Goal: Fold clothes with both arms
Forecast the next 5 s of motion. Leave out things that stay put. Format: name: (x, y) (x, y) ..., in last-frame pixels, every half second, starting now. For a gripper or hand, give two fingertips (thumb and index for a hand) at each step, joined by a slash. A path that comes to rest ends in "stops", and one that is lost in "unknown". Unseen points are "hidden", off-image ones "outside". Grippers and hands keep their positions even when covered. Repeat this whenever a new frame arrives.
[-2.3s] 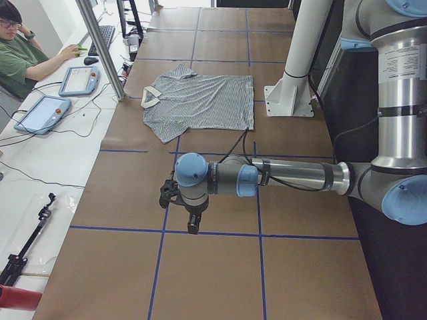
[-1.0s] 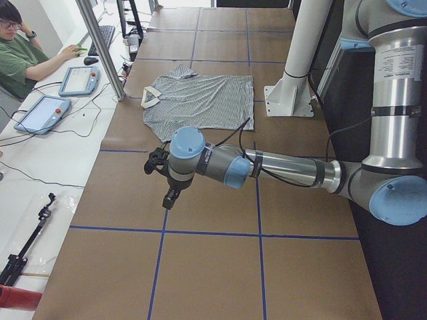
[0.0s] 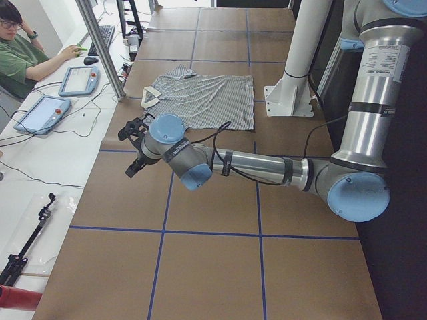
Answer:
robot's left gripper: (133, 173)/(150, 156) (140, 154)/(156, 140) (146, 153)/(162, 140) (148, 153)/(163, 139) (148, 152)/(163, 139) (148, 153)/(163, 139) stops
robot's right gripper: (196, 2)/outside (184, 26)/(185, 23) (176, 52)/(178, 47) (175, 62)/(177, 58) (178, 67)/(180, 62) (180, 67)/(181, 63) (181, 68)/(182, 64) (180, 66)/(181, 66) (179, 63)/(179, 63) (179, 70)/(179, 70) (176, 77)/(176, 77)

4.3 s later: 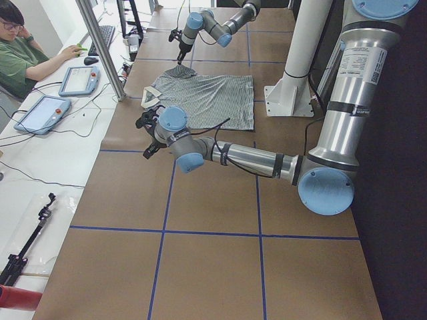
robot's left gripper: (150, 155)/(164, 141) (150, 155)/(164, 141) (151, 156)/(165, 142) (151, 156)/(165, 142) (153, 155)/(166, 141) (160, 144)/(165, 132) (159, 141)/(161, 133) (162, 143)/(163, 135) (163, 144)/(165, 137) (164, 144)/(165, 138) (164, 140)/(165, 139)
robot's right gripper: (180, 65)/(180, 65) (177, 75)/(177, 75) (177, 79)/(177, 79) (177, 83)/(179, 79) (172, 77)/(176, 68) (170, 54)/(171, 46) (176, 42)/(176, 35) stops

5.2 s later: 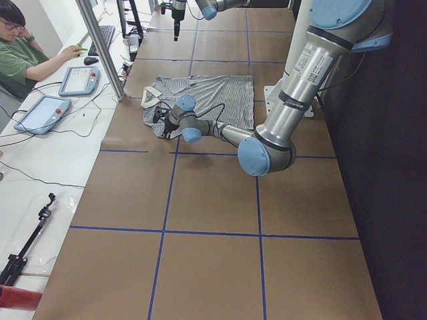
hand on the left: (20, 31)/(17, 26) (20, 31)/(18, 26) (20, 31)/(18, 27) (20, 31)/(18, 26) (24, 29)/(23, 24) (30, 25)/(32, 20) (34, 24)/(37, 19) stops
robot's left gripper: (164, 136)/(164, 136) (163, 119)/(163, 119) (170, 107)/(170, 107) (171, 107)/(171, 103) (180, 106)/(183, 94) (203, 105)/(206, 92) (233, 115)/(234, 101) (241, 125)/(241, 113) (243, 127)/(243, 119) (248, 130)/(248, 122) (250, 131)/(250, 125)
robot's right gripper: (177, 42)/(176, 35) (177, 42)/(176, 35) (177, 42)/(176, 35) (177, 41)/(177, 35) (187, 46)/(188, 40) (217, 58)/(219, 52) (236, 62)/(238, 57) stops

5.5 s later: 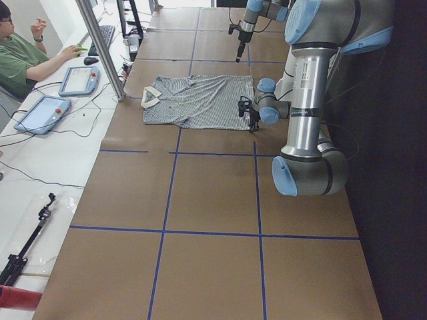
striped polo shirt: (199, 102) (199, 102) (199, 102) (199, 102) (199, 102) (199, 102) (199, 102) (202, 100) (207, 98) (213, 97) (210, 100)
hand on the left: (35, 24)/(38, 18) (35, 24)/(38, 18) (35, 24)/(37, 19) (35, 24)/(37, 19) (35, 23)/(37, 18) (34, 26)/(36, 21) (32, 29)/(36, 25) (32, 30)/(36, 26) (33, 29)/(36, 25) (28, 19)/(29, 13) (30, 18)/(30, 12)
robot's left gripper: (251, 132)/(251, 127) (251, 129)/(251, 129) (251, 125)/(251, 125) (251, 124)/(251, 123) (251, 123)/(251, 123) (251, 123)/(251, 123) (251, 123)/(251, 123) (251, 123)/(251, 123) (258, 110)/(258, 110) (266, 83)/(266, 83) (237, 89)/(237, 88)
robot's right gripper: (238, 63)/(239, 57) (239, 64)/(241, 58) (245, 72)/(247, 67) (249, 76)/(251, 71) (249, 78)/(251, 73) (250, 79)/(252, 75) (251, 79)/(252, 76) (251, 77)/(251, 77) (251, 64)/(251, 64) (256, 41)/(256, 41) (231, 45)/(231, 45)

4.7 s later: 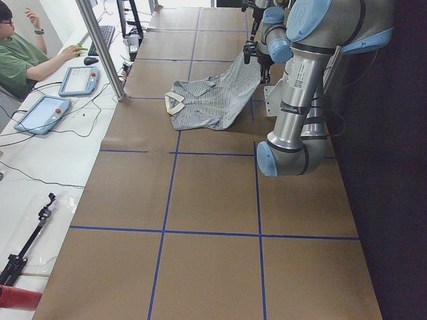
striped polo shirt: (216, 97) (207, 101) (201, 104) (200, 104) stops
hand on the left: (27, 15)/(26, 8) (31, 20)/(32, 14) (34, 23)/(37, 18) stops
robot's left gripper: (262, 83)/(262, 83) (224, 91)/(224, 91) (195, 101)/(195, 101) (178, 120)/(178, 119) (177, 128)/(177, 128) (178, 129)/(178, 128) (184, 127)/(188, 118) (211, 125)/(213, 114) (224, 127)/(224, 120) (225, 131)/(225, 124) (226, 130)/(226, 126)
robot's right gripper: (252, 41)/(252, 40) (218, 49)/(218, 49) (189, 62)/(189, 62) (180, 72)/(180, 72) (180, 74)/(180, 74) (180, 76)/(181, 73) (179, 71)/(180, 62) (182, 68)/(182, 60) stops

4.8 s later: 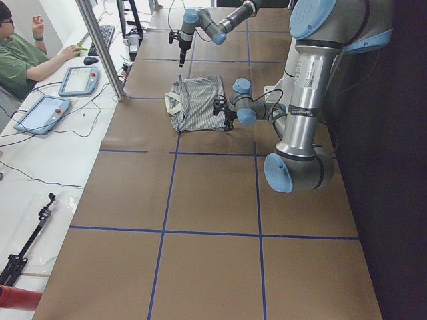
striped polo shirt: (198, 105) (195, 107) (192, 109) (185, 114) (175, 122) (174, 124) (175, 124) (175, 124) (175, 124) (178, 120) (182, 115)
hand on the left: (35, 21)/(39, 16) (37, 20)/(42, 17) stops
hand on the right: (79, 52)/(83, 47) (61, 42)/(67, 38) (43, 31)/(50, 29) (34, 27)/(42, 25) stops
robot's left gripper: (226, 131)/(226, 125) (225, 128)/(225, 128) (214, 134)/(214, 133) (174, 145)/(174, 145) (140, 149)/(140, 148) (136, 153)/(139, 149) (135, 154)/(143, 143) stops
robot's right gripper: (182, 68)/(182, 60) (182, 68)/(182, 60) (182, 68)/(183, 60) (182, 68)/(183, 60) (182, 68)/(183, 60) (182, 71)/(184, 63) (175, 84)/(179, 80) (171, 97)/(176, 93) (173, 100)/(177, 96) (174, 100)/(177, 97) (178, 94)/(178, 94)

